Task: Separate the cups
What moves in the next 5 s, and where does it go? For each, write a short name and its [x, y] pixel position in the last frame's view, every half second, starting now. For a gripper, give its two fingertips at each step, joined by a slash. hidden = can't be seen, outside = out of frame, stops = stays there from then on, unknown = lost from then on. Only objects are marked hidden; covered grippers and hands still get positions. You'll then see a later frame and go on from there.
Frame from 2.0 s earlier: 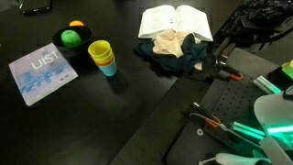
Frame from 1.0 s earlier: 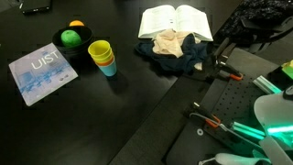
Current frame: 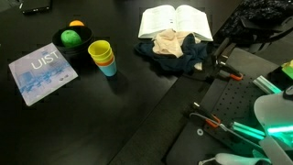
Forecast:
gripper: outside outside outside/[217, 6] [208, 0]/[209, 19] outside/[201, 13] [185, 2]/[188, 24] [178, 15]/[180, 36] [176, 12]/[178, 33] [153, 10]/[152, 31] [136, 27]/[135, 48] [127, 30]/[125, 51]

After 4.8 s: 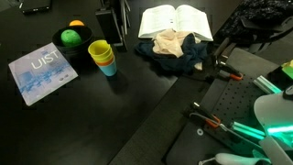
gripper: [126, 28]/[124, 50] [127, 30]/[125, 52] [124, 30]/[122, 52] [96, 28]/[91, 50] [87, 22]/[83, 44] [94, 23]/[91, 43] [103, 30]/[101, 48] [100, 34]/[99, 47] [101, 44]/[101, 46] [99, 41]/[99, 42] [102, 40]/[102, 41]

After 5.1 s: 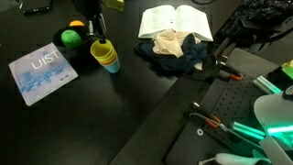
yellow cup: [104, 53] [99, 49] [93, 41] [84, 26] [83, 18] [87, 18] [98, 22] [103, 27] [106, 36] [108, 43] [111, 47]
gripper: [103, 42]/[103, 43] [99, 40]/[99, 41] [95, 31]/[95, 32] [84, 12]/[84, 13] outside/[81, 1] [87, 5]/[87, 6] [100, 12]/[100, 13] [104, 16]/[104, 17] [107, 28]/[107, 29] [109, 33]/[109, 34] [112, 30]/[109, 36]

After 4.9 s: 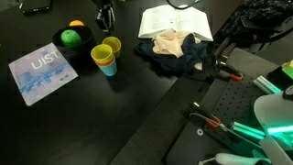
gripper: [111, 30]/[109, 36] [111, 22]/[105, 34] [105, 10]/[98, 22] [104, 16]/[94, 28] [109, 29]/[98, 41] [114, 41]/[103, 54] [112, 48]/[101, 61] [107, 43]/[98, 57] [108, 45]/[100, 58] [106, 50]/[103, 55] [105, 51]/[105, 52]

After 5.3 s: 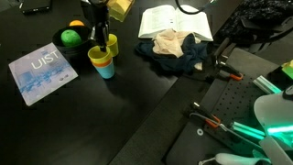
yellow cup: [101, 59] [95, 51] [93, 46] [92, 42] [94, 35] [106, 37] [117, 46] [112, 51] [111, 53] [115, 54] [120, 60]
orange cup: [102, 63] [96, 55] [95, 51] [94, 47] [97, 40] [108, 42] [119, 50] [114, 55] [112, 57] [115, 58] [120, 64]
gripper: [104, 50]/[104, 51] [97, 42]/[97, 43] [98, 38]/[98, 39] [95, 32]/[95, 33] [98, 25]/[98, 26] [110, 27]/[109, 28] [120, 36]/[119, 37] [118, 43]/[118, 44] [114, 45]/[114, 46] [119, 45]/[118, 45] [122, 52]/[122, 53]

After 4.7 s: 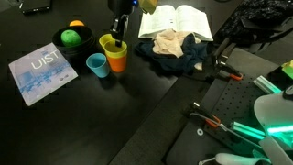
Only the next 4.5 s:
yellow cup: [116, 54] [122, 62] [123, 64] [123, 62] [124, 61] [125, 61] [125, 62] [124, 62] [121, 59] [119, 54]
orange cup: [117, 58] [122, 66] [123, 68] [124, 65] [125, 64] [126, 65] [126, 65] [125, 65] [124, 64] [122, 64]
gripper: [119, 46]/[119, 46] [124, 55]/[124, 56] [124, 56]/[124, 57] [122, 52]/[123, 53] [125, 53]/[125, 54] [123, 48]/[124, 57] [122, 49]/[123, 54] [122, 51]/[122, 51] [120, 48]/[120, 49] [119, 45]/[119, 46]

